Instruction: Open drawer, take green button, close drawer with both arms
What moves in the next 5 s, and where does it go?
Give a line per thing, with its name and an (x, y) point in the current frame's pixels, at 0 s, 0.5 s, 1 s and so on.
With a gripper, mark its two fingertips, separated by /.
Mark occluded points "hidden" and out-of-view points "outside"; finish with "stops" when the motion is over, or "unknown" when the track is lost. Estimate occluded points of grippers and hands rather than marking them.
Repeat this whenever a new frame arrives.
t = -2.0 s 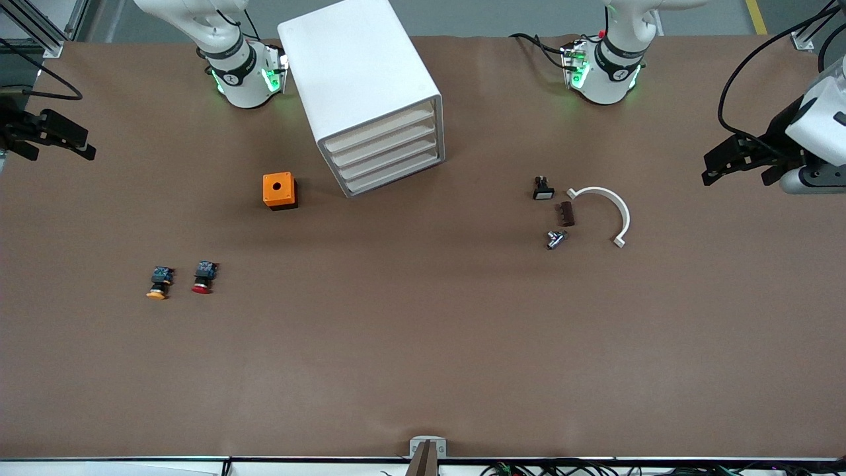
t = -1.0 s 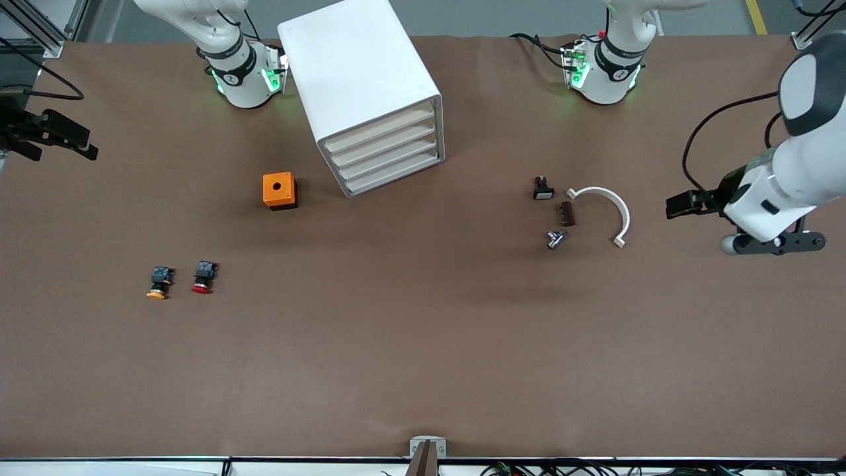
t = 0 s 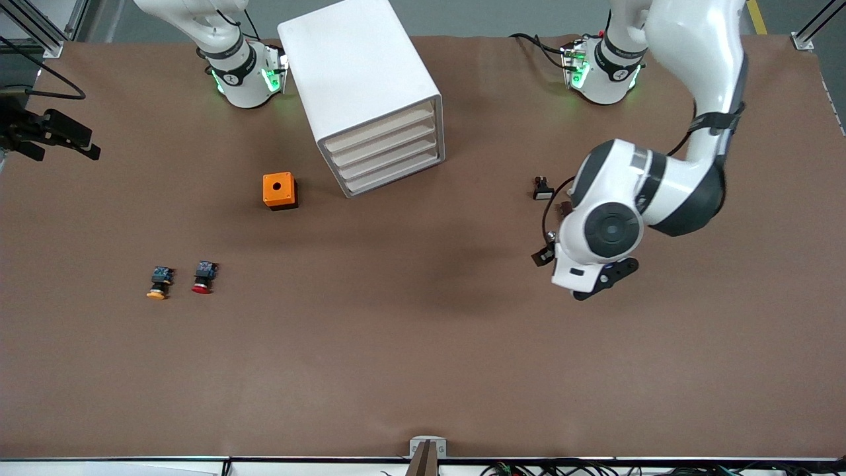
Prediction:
white drawer: (371, 127) (371, 127) (371, 127) (371, 127) (371, 127) (371, 127) (371, 127) (371, 127) (371, 127) (371, 127) (382, 148)
robot's left gripper: (545, 253)/(581, 232) (499, 240)/(524, 213) (473, 220)/(491, 190) (436, 212)/(445, 180) (425, 203)/(427, 175) (417, 171)/(418, 152) (418, 160)/(419, 143) (416, 149)/(416, 136) (415, 139)/(415, 134) (417, 140)/(417, 138) (429, 168)/(429, 166)
robot's right gripper: (45, 156)/(97, 155) (45, 156)/(97, 155) (45, 156)/(97, 155) (46, 156)/(97, 155) (46, 156)/(97, 155) (44, 155)/(96, 154) (54, 172)/(104, 171) (68, 203)/(114, 204) (78, 205)/(123, 210) (97, 201)/(141, 212) (118, 198)/(161, 213)

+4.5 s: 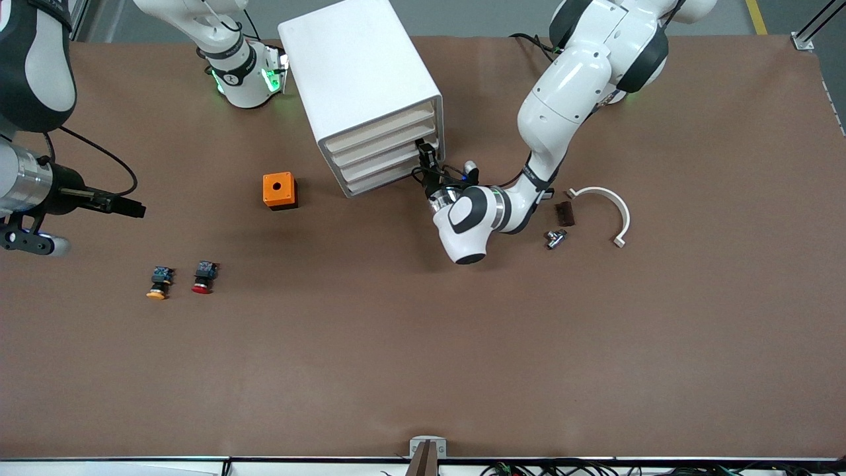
white drawer: (371, 127) (383, 148) (394, 170) (398, 178) stops
robot's left gripper: (417, 141)/(417, 139) (430, 169)/(429, 167) (444, 196)/(443, 193) (443, 204)/(444, 194) (443, 219)/(448, 194) (443, 237)/(460, 206) (451, 252)/(473, 222) (454, 289)/(479, 264) (449, 290)/(480, 272) (444, 286)/(474, 266) (439, 280)/(468, 259)
robot's right gripper: (97, 201)/(141, 212) (118, 198)/(162, 213) (173, 188)/(214, 210) (235, 181)/(268, 211) (291, 187)/(318, 218) (350, 188)/(373, 219) (378, 179)/(399, 209) (401, 172)/(425, 198) (402, 173)/(425, 198) (404, 176)/(422, 197) (409, 185)/(420, 197)

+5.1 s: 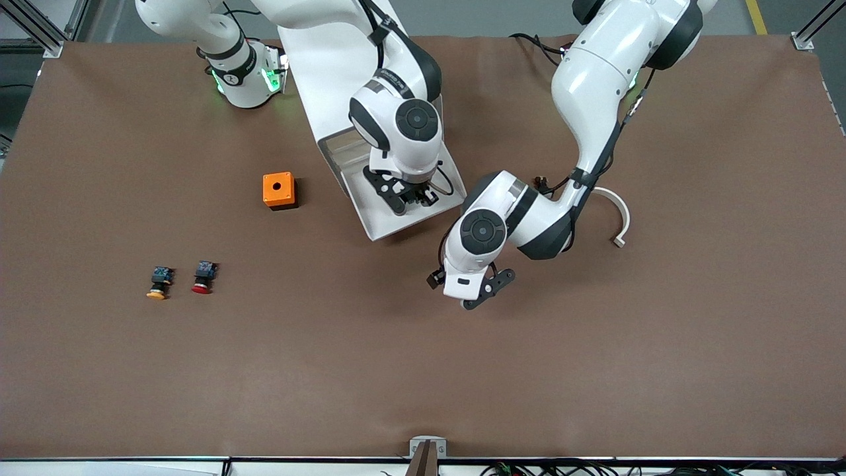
white drawer: (398, 178) (398, 178) (398, 178) (395, 173) (388, 161) (379, 143) (372, 129) stops
green push button: (407, 193) (342, 227) (277, 262) (238, 279) (231, 275) (234, 274) (249, 273) stops
robot's left gripper: (439, 279)/(469, 258) (437, 275)/(466, 255) (418, 255)/(449, 237) (405, 238)/(436, 222) (395, 225)/(426, 211) (381, 200)/(413, 190) (371, 180)/(403, 170) (368, 176)/(399, 165) (368, 179)/(399, 168) (408, 239)/(439, 221) (450, 276)/(478, 252)
robot's right gripper: (409, 186)/(419, 198) (354, 213)/(367, 225) (260, 255)/(276, 261) (226, 271)/(241, 272) (218, 265)/(233, 266) (232, 266)/(247, 268) (243, 263)/(257, 264) (252, 261)/(266, 264) (248, 262)/(262, 264) (238, 263)/(267, 267) (212, 260)/(247, 265)

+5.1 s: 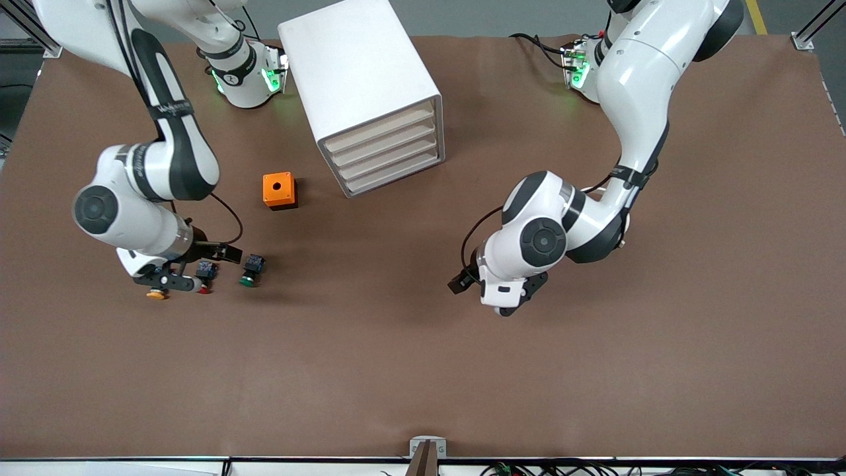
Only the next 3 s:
robot's left gripper: (457, 282)/(484, 257) (495, 293)/(526, 267) (592, 239)/(636, 228) (670, 192)/(717, 190) (685, 184)/(733, 184) (691, 183)/(740, 182) (694, 179)/(744, 178)
robot's right gripper: (201, 254)/(236, 259) (137, 216)/(179, 219) (82, 194)/(133, 194) (56, 181)/(114, 181) (73, 172)/(126, 174) (66, 167)/(120, 170) (49, 156)/(102, 159)

